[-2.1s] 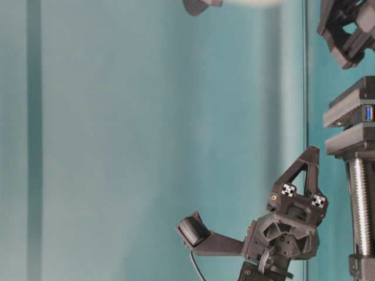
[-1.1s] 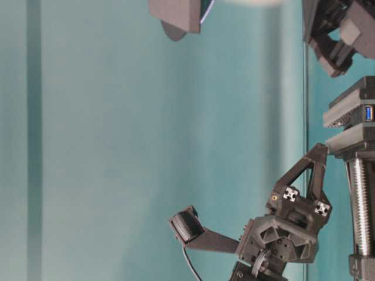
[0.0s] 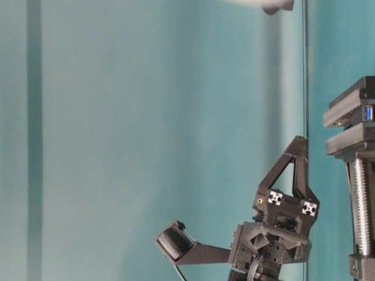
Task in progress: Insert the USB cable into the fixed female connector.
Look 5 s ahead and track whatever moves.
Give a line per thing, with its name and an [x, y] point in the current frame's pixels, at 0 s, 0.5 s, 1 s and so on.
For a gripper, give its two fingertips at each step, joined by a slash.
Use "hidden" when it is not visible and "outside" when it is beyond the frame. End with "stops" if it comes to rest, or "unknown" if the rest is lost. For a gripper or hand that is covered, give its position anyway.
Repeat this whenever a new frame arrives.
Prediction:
left gripper: [302, 137]/[300, 139] [308, 136]/[305, 138] [313, 140]/[310, 141] stops

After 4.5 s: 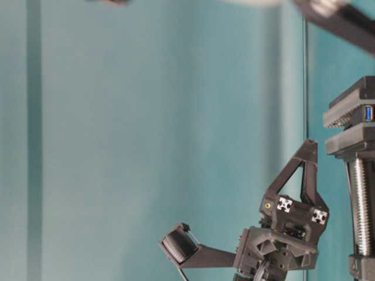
left gripper: [313, 140]/[311, 141] [315, 138]/[312, 140] [317, 137]/[314, 138] [316, 139]/[313, 140] [304, 155]/[301, 157] [292, 171]/[290, 173] [294, 175]/[292, 177] stops

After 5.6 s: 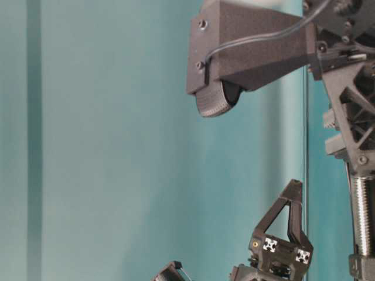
left gripper: [298, 180]/[295, 182] [298, 181]/[295, 182] [299, 184]/[297, 185] [300, 185]/[298, 186] [301, 186]/[299, 187] [302, 187]/[300, 188] [297, 191]/[295, 192] [281, 207]/[278, 208] [264, 234]/[261, 235] [255, 251]/[253, 252] outside
right gripper: outside outside outside outside [373, 122]/[373, 105] [365, 121]/[365, 91] [354, 108]/[354, 73] outside [315, 34]/[319, 28] outside outside

